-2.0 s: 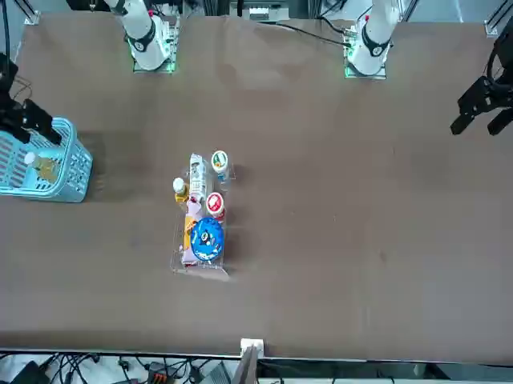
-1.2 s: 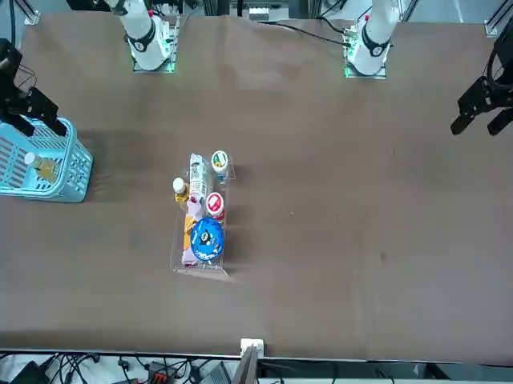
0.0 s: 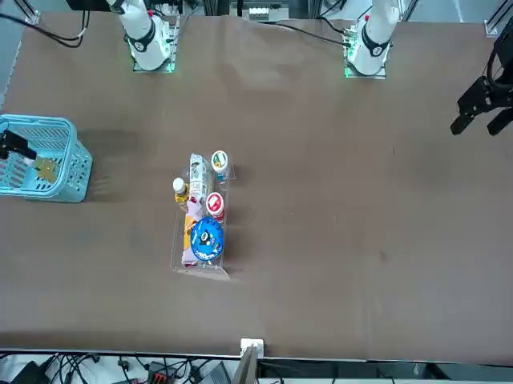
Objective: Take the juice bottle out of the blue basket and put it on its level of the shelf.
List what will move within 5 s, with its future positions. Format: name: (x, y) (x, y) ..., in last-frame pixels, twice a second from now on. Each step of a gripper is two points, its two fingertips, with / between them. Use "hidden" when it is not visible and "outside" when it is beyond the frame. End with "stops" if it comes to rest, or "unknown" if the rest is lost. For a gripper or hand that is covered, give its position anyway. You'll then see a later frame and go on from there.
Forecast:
left gripper: (35, 157)/(5, 158) (30, 163)/(2, 163) (35, 165)/(8, 166) (40, 166)/(14, 167) (43, 163)/(18, 163) (44, 161)/(20, 162) (45, 161)/(21, 161) (46, 160)/(22, 161) stops

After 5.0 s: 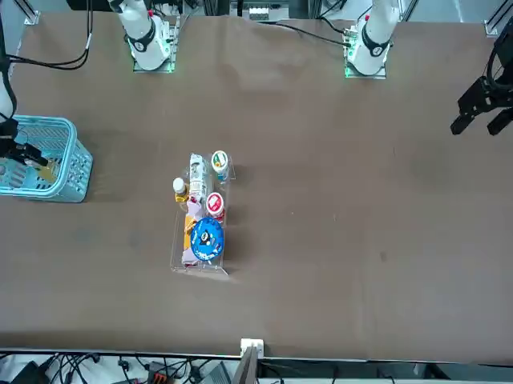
yellow juice bottle with white cap: (44, 167) (44, 167) (44, 167) (44, 167) (42, 166) (27, 154) (16, 145) (28, 149) (64, 174) (104, 205) (133, 217)
left gripper: (47, 163)/(24, 164) (47, 164)/(25, 165) (47, 164)/(25, 165) (46, 164)/(26, 165) (44, 162)/(24, 164) (22, 145)/(3, 154) (6, 131)/(1, 143) (23, 133)/(7, 148) (60, 157)/(42, 175) (101, 186)/(87, 208) (130, 200)/(121, 222)

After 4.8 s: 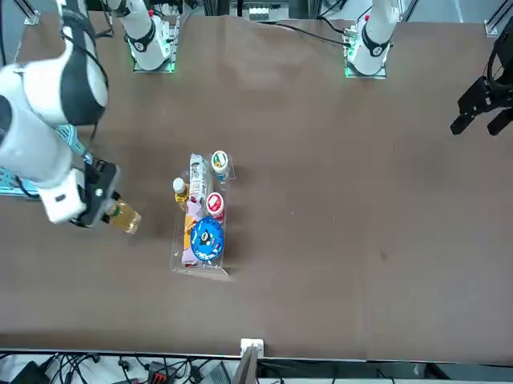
yellow juice bottle with white cap: (121, 215) (144, 219) (162, 220) (172, 222) (174, 226) (175, 230) stops
left gripper: (119, 197)/(108, 220) (141, 203)/(133, 225) (160, 207)/(154, 226) (171, 212)/(166, 229) (172, 217)/(169, 232) (173, 220)/(170, 235) (175, 220)/(171, 235) (175, 219)/(173, 235) (176, 217)/(174, 237) (177, 215)/(175, 239) (176, 214)/(173, 242)

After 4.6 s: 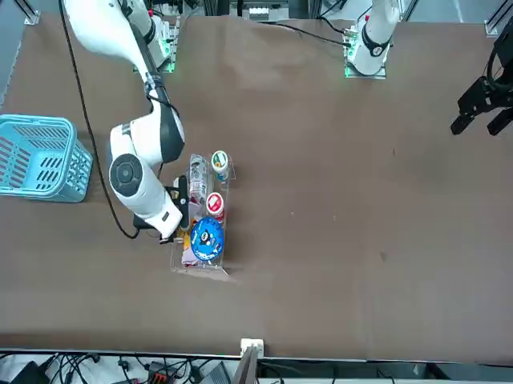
left gripper: (177, 214)/(175, 239) (176, 214)/(172, 243) (174, 214)/(170, 248) (166, 213)/(161, 250) (151, 212)/(145, 250) (126, 203)/(113, 238) (109, 197)/(87, 226) (95, 184)/(64, 200) (79, 172)/(47, 178) (78, 152)/(46, 157) (77, 131)/(45, 136)

